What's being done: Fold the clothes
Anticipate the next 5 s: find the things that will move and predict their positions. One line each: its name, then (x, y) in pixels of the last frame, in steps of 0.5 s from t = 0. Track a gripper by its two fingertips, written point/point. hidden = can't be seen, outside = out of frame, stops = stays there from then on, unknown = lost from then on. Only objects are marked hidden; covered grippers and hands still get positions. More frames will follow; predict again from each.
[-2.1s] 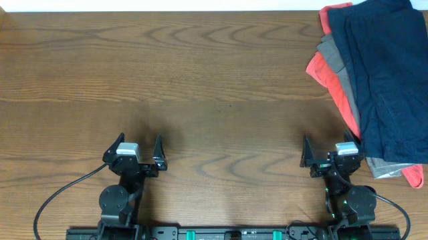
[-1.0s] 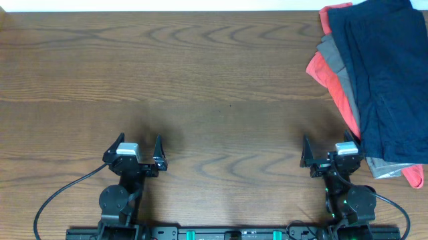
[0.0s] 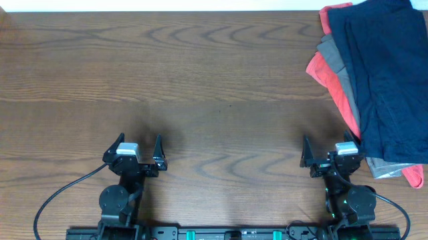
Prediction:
robot's left gripper: (125, 133)/(160, 135) (125, 133)/(160, 135) (124, 133)/(159, 135) (124, 130)/(160, 133) (125, 99)/(163, 104) (136, 98)/(170, 100) (139, 99)/(172, 102) (139, 98)/(172, 100) stops
robot's right gripper: (306, 135)/(344, 131) (307, 135)/(344, 131) (311, 132)/(350, 129) (318, 127)/(359, 124) (319, 108)/(363, 104) (299, 94)/(335, 88) (349, 102)/(381, 111) (388, 110)/(412, 121) (374, 117)/(396, 126) (373, 118)/(394, 126) (388, 119)/(388, 119)

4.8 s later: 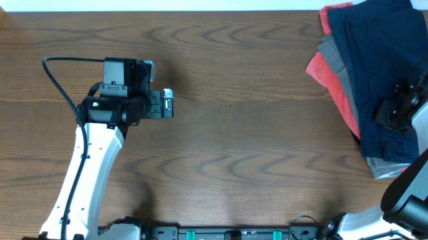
navy blue shorts: (385, 80) (384, 78) (302, 78) (234, 81) (230, 83) (230, 83) (230, 83) (230, 83) (230, 83) (208, 87) (190, 103)
robot's left gripper: (139, 97)/(172, 99) (132, 90)/(165, 91) (90, 94)/(126, 86) (86, 99)/(121, 89) (92, 97)/(125, 89) (128, 64)/(155, 64) (142, 66)/(167, 67) (150, 60)/(172, 62) (161, 62)/(165, 63) (129, 79)/(130, 79) (101, 135)/(119, 129)
robot's right gripper: (386, 120)/(390, 121) (378, 94)/(378, 94) (244, 63)/(244, 63) (179, 114)/(197, 102) (212, 86)/(241, 75) (236, 85)/(266, 78) (236, 85)/(266, 78) (238, 84)/(268, 77) (239, 84)/(268, 77) (240, 81)/(266, 75) (242, 92)/(267, 87)

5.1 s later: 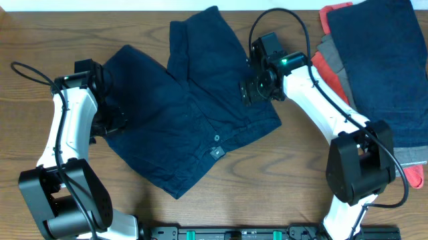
navy blue shorts: (187, 107) (187, 107) (186, 107) (188, 104) (201, 93) (223, 88) stops
robot's left gripper: (97, 139)/(123, 130) (79, 120)/(113, 106) (81, 105)/(115, 90) (89, 103)/(121, 90) (105, 100)/(138, 91) (105, 96)/(137, 88) (117, 92)/(148, 88) (135, 118)/(161, 114) (150, 121)/(166, 117) (150, 121)/(164, 117) (155, 123)/(160, 121)
robot's right gripper: (244, 98)/(270, 93) (259, 108)/(259, 108) (258, 117)/(258, 117) (263, 105)/(263, 105) (276, 67)/(276, 67) (295, 44)/(297, 44) (276, 34)/(305, 34) (267, 45)/(293, 44) stops

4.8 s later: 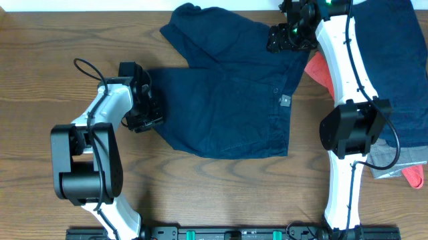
navy blue shorts: (223, 88) (222, 91) (219, 92) (214, 93) stops
robot's left gripper: (151, 126)/(164, 121) (154, 128)/(154, 128) (144, 126)/(145, 126) (167, 96)/(181, 95) (143, 112)/(174, 107) (119, 146)/(150, 135) (131, 146)/(156, 136) (111, 141)/(132, 130) (115, 144)/(134, 132) (124, 130)/(141, 119) (135, 120)/(150, 113)
robot's right gripper: (269, 48)/(293, 46) (270, 50)/(293, 49) (250, 72)/(270, 69) (246, 76)/(266, 74) stops

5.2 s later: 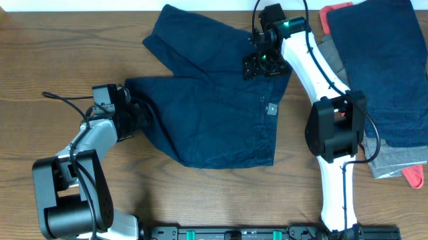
navy blue shorts: (213, 93) (213, 93) (211, 93) (208, 96) (205, 99) (205, 99) (205, 99) (205, 104) stops
robot's left gripper: (136, 121)/(150, 114) (144, 121)/(146, 120) (141, 133)/(141, 132) (126, 157)/(127, 157) (102, 159)/(117, 150) (90, 104)/(110, 95) (119, 61)/(138, 57) (133, 51)/(152, 49) (159, 40)/(178, 40) (177, 54)/(194, 56) (158, 66)/(175, 66)
robot's right gripper: (246, 77)/(268, 74) (246, 77)/(268, 74) (246, 77)/(269, 75) (246, 78)/(269, 75) (247, 80)/(270, 78) (244, 87)/(264, 85) (227, 100)/(245, 99) (227, 121)/(248, 119) (227, 123)/(248, 121) (241, 107)/(263, 107) (239, 103)/(261, 103)

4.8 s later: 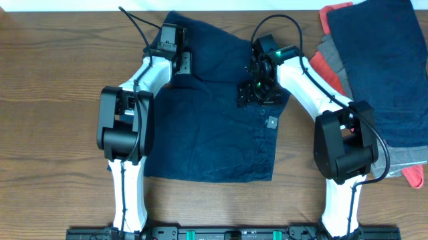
navy blue shorts: (205, 107) (204, 107) (204, 107) (204, 107) (204, 107) (203, 108) (200, 110) (198, 112) (195, 115) stops
robot's left gripper: (167, 60)/(185, 61) (144, 75)/(162, 72) (125, 87)/(143, 82) (136, 31)/(155, 29) (141, 51)/(159, 49) (130, 71)/(149, 70) (116, 89)/(138, 86) (114, 103)/(139, 97) (104, 99)/(129, 93) (69, 98)/(98, 84) (53, 124)/(90, 104)
robot's right gripper: (239, 104)/(262, 104) (238, 102)/(261, 101) (238, 101)/(261, 101) (238, 101)/(261, 100) (238, 101)/(261, 100) (238, 100)/(261, 99) (237, 100)/(261, 99) (237, 99)/(260, 97) (238, 97)/(259, 95) (254, 91)/(280, 88) (269, 115)/(309, 119)

